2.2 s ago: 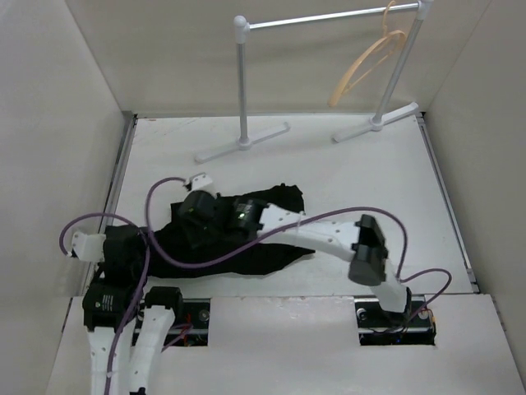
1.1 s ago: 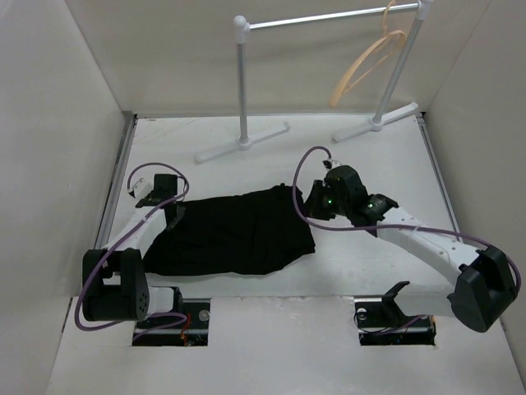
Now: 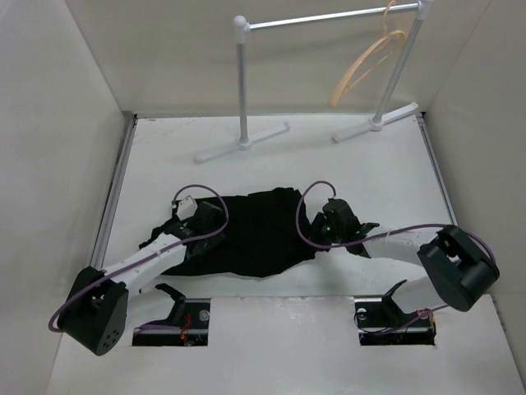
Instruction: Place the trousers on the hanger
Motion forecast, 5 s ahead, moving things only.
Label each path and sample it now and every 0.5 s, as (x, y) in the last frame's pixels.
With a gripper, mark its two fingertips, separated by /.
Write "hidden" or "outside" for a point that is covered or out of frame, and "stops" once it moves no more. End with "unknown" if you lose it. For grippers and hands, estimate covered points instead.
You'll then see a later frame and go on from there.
beige hanger: (371, 60) (371, 60) (371, 60) (371, 60) (371, 60) (371, 60) (371, 57) (373, 52) (371, 62) (364, 96) (334, 160)
robot's left gripper: (210, 242)/(219, 235) (199, 225)/(209, 218) (193, 224)/(205, 216) (198, 209)/(211, 200) (197, 210)/(210, 201) (202, 211)/(215, 203) (203, 212)/(216, 203) (204, 211)/(217, 202) (210, 200)/(223, 191) (235, 155)/(248, 148) (308, 150)/(326, 147)
robot's right gripper: (297, 242)/(299, 243) (288, 188)/(289, 189) (289, 181)/(295, 187) (294, 231)/(295, 232) (307, 170)/(314, 176) (355, 62)/(363, 71) (348, 68)/(352, 73) (346, 64)/(347, 65) (349, 78)/(349, 79) (345, 115)/(345, 115) (317, 189)/(318, 190)

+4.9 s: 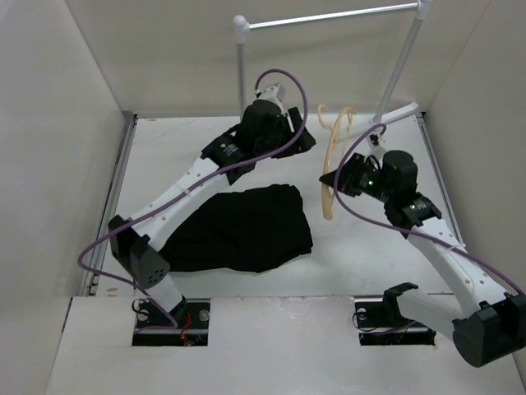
black trousers: (233, 230) (233, 230) (233, 230) (233, 230) (233, 230) (237, 227) (249, 223) (262, 222) (265, 222) (275, 213) (278, 212)
beige hanger: (334, 157) (333, 176) (333, 188) (316, 214) (306, 220) (298, 220) (277, 222) (255, 227) (260, 226) (271, 206) (270, 203)
robot's left gripper: (297, 145)/(314, 142) (320, 174)/(335, 173) (325, 182)/(329, 182) (308, 210)/(312, 209) (297, 222)/(300, 220) (294, 221)/(297, 220) (264, 225)/(267, 223) (241, 230)/(244, 229) (259, 221)/(262, 220) (272, 192)/(276, 192) (273, 187)/(278, 187)
robot's right gripper: (320, 177)/(321, 177) (317, 200)/(317, 200) (324, 205)/(331, 206) (326, 215)/(327, 215) (302, 217)/(308, 219) (299, 223)/(299, 223) (317, 198)/(317, 198) (328, 206)/(328, 206) (328, 209)/(328, 209) (326, 194)/(338, 202) (286, 175)/(292, 179)

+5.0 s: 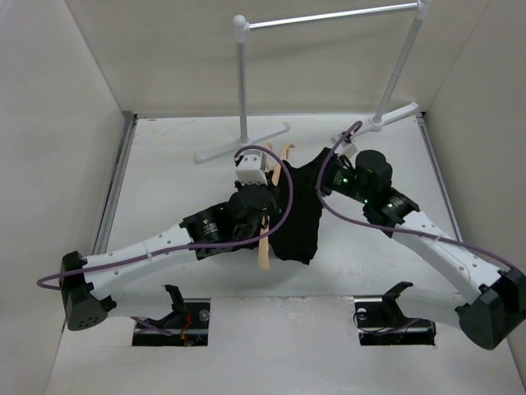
black trousers: (278, 211) (276, 214) (277, 215) (277, 217) (282, 213) (313, 166) (331, 104) (347, 96) (350, 99) stops
beige hanger: (270, 202) (271, 203) (273, 203) (277, 204) (289, 195) (316, 137) (336, 65) (353, 53) (359, 57) (357, 62) (357, 63)
robot's left gripper: (273, 187)/(278, 187) (274, 187)/(278, 187) (279, 187)/(284, 187) (278, 187)/(282, 187) (268, 179)/(287, 177) (229, 176)/(249, 169) (199, 232)/(216, 221) (203, 236)/(219, 225) (203, 234)/(219, 222) (202, 233)/(218, 221) (201, 225)/(225, 207)
robot's right gripper: (286, 175)/(292, 179) (289, 193)/(292, 196) (265, 233)/(272, 232) (260, 228)/(261, 228) (277, 215)/(278, 215) (301, 156)/(302, 156) (319, 76)/(320, 77) (336, 61)/(337, 62) (342, 65)/(343, 66) (341, 62)/(348, 68) (349, 67)/(361, 77)

